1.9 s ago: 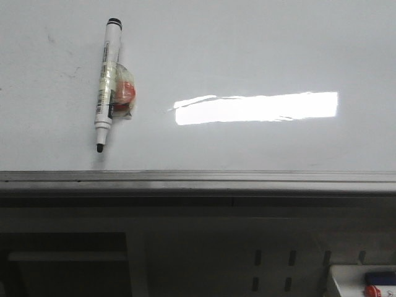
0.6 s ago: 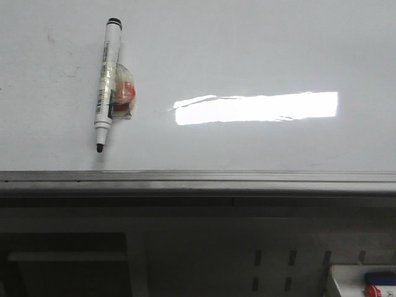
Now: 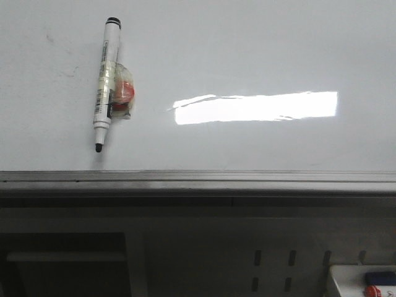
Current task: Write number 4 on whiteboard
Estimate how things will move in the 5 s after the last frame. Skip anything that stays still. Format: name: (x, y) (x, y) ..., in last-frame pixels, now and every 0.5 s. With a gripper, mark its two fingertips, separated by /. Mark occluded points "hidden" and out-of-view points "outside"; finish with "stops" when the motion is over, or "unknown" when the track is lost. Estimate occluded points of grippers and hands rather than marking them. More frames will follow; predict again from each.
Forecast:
white marker with taped red magnet: (111, 84) (111, 84) (111, 84) (111, 84) (111, 84) (112, 82) (118, 53) (120, 26) (111, 39) (110, 45) (103, 61)
left gripper: outside outside outside (85, 98)/(47, 109) (102, 116)/(65, 128) (111, 135)/(90, 143) (88, 124)/(79, 110) (60, 111)/(58, 73) (49, 123)/(49, 82) (48, 125)/(49, 83) (42, 130)/(46, 90)
right gripper: outside outside outside outside outside outside outside outside outside (85, 46)/(139, 48) (110, 61)/(129, 64)

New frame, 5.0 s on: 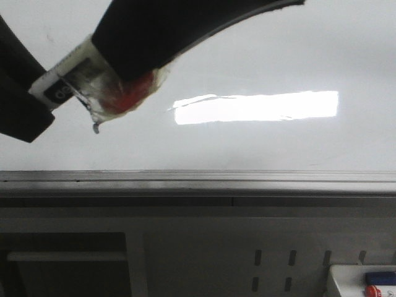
white marker with taped red magnet: (103, 61) (160, 20) (191, 20) (222, 20) (252, 20) (202, 90) (200, 100) (278, 79) (302, 36) (251, 0) (257, 19)
right gripper: (110, 61)/(129, 64) (153, 21)/(171, 27) (184, 21)/(198, 27) (214, 22)/(226, 26) (244, 22)/(254, 26) (194, 88)/(204, 93) (192, 100)/(202, 104) (274, 79)/(283, 84) (299, 36)/(309, 42) outside (251, 17)/(264, 26)

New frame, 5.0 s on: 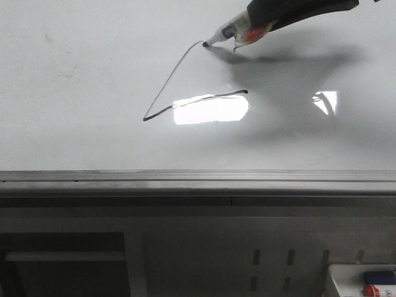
white marker with taped red magnet: (257, 19) (252, 21) hidden hidden hidden hidden hidden (50, 1) (45, 2) (54, 1) (58, 23)

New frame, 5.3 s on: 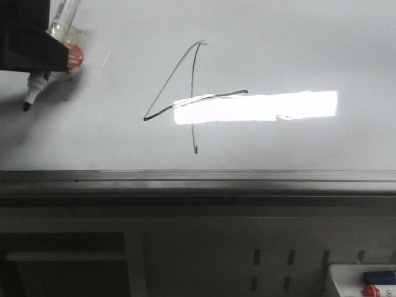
white marker with taped red magnet: (59, 36) (67, 62) (87, 51) (87, 51) (84, 54) stops
left gripper: (67, 61)/(43, 63) (75, 79)/(54, 83) (94, 71)/(73, 75) (98, 73)/(77, 79) (105, 54)/(59, 69) outside outside outside outside outside outside

